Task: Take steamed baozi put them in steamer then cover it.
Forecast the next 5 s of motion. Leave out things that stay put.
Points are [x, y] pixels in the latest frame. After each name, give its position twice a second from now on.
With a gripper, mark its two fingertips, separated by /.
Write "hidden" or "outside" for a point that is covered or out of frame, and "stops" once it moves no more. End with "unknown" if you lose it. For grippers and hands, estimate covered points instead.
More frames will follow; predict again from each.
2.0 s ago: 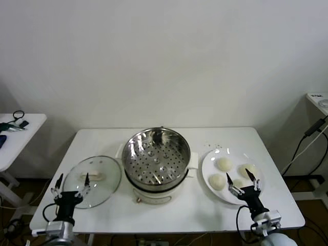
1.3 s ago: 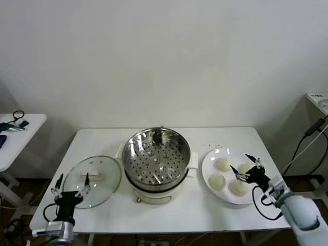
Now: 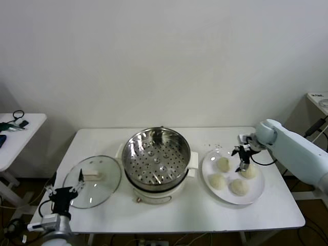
white baozi: [224, 164] [224, 164] [223, 163] [226, 158] [214, 134] [186, 124] [163, 134] [159, 144] stops
robot's left gripper: [54, 172]/[79, 169] [53, 172]/[78, 169] [53, 172]/[78, 168] [53, 172]/[77, 169] [55, 174]/[80, 171] [57, 176]/[82, 174] [58, 178]/[83, 176] [59, 182]/[83, 179] stops
robot's right gripper: [232, 156]/[235, 172] [225, 157]/[229, 172] [224, 159]/[228, 171] [222, 148]/[227, 161] [205, 123]/[216, 134] [171, 122]/[187, 128] [153, 138]/[169, 139] [153, 145]/[169, 147] [153, 146]/[171, 148] [156, 138]/[175, 141] [179, 120]/[196, 132]

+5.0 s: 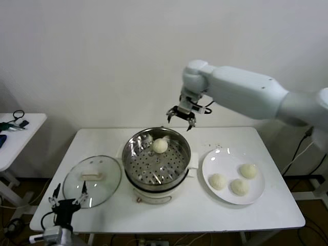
white baozi: [217, 181] [217, 181] [217, 181] [217, 181] [218, 181] [217, 180] [218, 179] [214, 150] [193, 138] [162, 135] [147, 151]
robot's left gripper: [58, 183]/[83, 181] [55, 184]/[80, 181] [51, 186]/[77, 182] [53, 187]/[78, 184] [54, 190]/[80, 186] [57, 193]/[82, 190] [56, 193]/[81, 190] [58, 193]/[83, 190] [62, 188]/[87, 186] stops
robot's right gripper: [179, 120]/[196, 132] [213, 139]/[221, 157] [223, 167]/[230, 185] [221, 173]/[226, 190] [217, 174]/[222, 191] [217, 174]/[222, 189] [218, 172]/[222, 185] [215, 141]/[219, 155] [190, 117]/[193, 132] [158, 129]/[161, 144] [147, 147]/[151, 162]

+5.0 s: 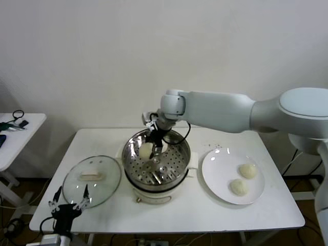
white baozi: [147, 151] [144, 160] [143, 162] stops
white baozi: [239, 187] [239, 187] [239, 187] [239, 187] [239, 187] [239, 187] [239, 187] [238, 183] [228, 170] [203, 165] [179, 161]
robot's right gripper: [147, 147]/[151, 162] [144, 154]/[148, 169] [150, 147]/[155, 165] [184, 139]/[191, 157] [222, 158]/[230, 176] [236, 175]/[245, 193] [238, 180]/[246, 198] [237, 180]/[244, 194] [220, 151]/[231, 163] [189, 129]/[205, 136] [161, 149]/[178, 149]

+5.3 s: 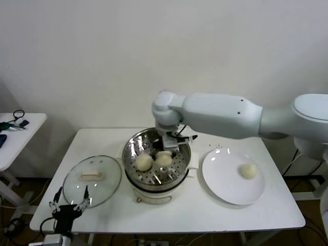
white baozi: [164, 158] [161, 172] [160, 175] stops
white baozi: [248, 171] [248, 171] [248, 171] [248, 171] [248, 171] [248, 171] [248, 171] [248, 171] [247, 171] [245, 165] [228, 144]
robot's left gripper: [60, 187]/[86, 185] [61, 187]/[86, 185] [60, 187]/[85, 185] [60, 187]/[85, 185] [61, 186]/[87, 185] [62, 188]/[87, 187] [61, 190]/[87, 189] [62, 192]/[87, 191] [62, 192]/[87, 191] [63, 192]/[88, 191] [68, 190]/[92, 190]
robot's right gripper: [156, 164]/[174, 162] [153, 176]/[171, 173] [151, 174]/[171, 171] [164, 145]/[184, 149] [202, 130]/[213, 146] [235, 145]/[242, 163] [252, 159]/[257, 176] [250, 163]/[255, 179] [248, 165]/[252, 179] [247, 161]/[251, 175] [227, 132]/[229, 146]

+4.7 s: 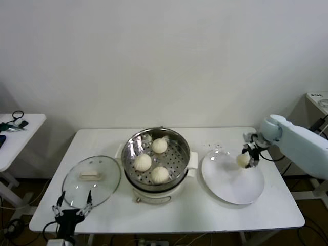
white baozi: [244, 160] [216, 132] [189, 132] [178, 140] [176, 149] [175, 158] stops
robot's left gripper: [64, 191]/[89, 190] [70, 188]/[94, 187] [71, 187]/[96, 186] [70, 187]/[95, 186] [69, 188]/[93, 188] [69, 189]/[93, 188] [68, 190]/[92, 190] [65, 188]/[90, 187] [64, 187]/[89, 187] [65, 184]/[91, 185] [63, 177]/[86, 185]
robot's right gripper: [242, 152]/[245, 165] [214, 123]/[216, 137] [185, 123]/[187, 138] [176, 142]/[179, 156] [178, 150]/[181, 165] [176, 150]/[179, 166] [176, 146]/[179, 163] [176, 129]/[178, 147] [183, 118]/[179, 137] [200, 116]/[189, 131] [222, 129]/[206, 140]

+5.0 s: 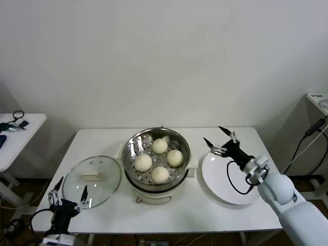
glass lid with white handle: [92, 182] [92, 182] [92, 182] [92, 182] [92, 182] [93, 181] [92, 181] [83, 179] [78, 168] [80, 159] [114, 153]
robot's left gripper: [63, 177]/[86, 185] [77, 174]/[86, 188] [89, 167]/[93, 180] [88, 162]/[90, 174] [88, 158]/[90, 170] [91, 160]/[93, 168] [93, 164]/[94, 166] [82, 162]/[82, 163] [69, 152]/[70, 154] [79, 136]/[79, 138] [116, 132]/[116, 133]
robot's right gripper: [222, 129]/[206, 140] [242, 149]/[224, 156] [246, 161]/[228, 166] [248, 165]/[230, 170] [247, 167]/[229, 172] [246, 168]/[228, 174] [246, 170]/[228, 175] [247, 168]/[229, 174] [248, 165]/[230, 171] [244, 159]/[226, 166] [240, 156]/[223, 163]

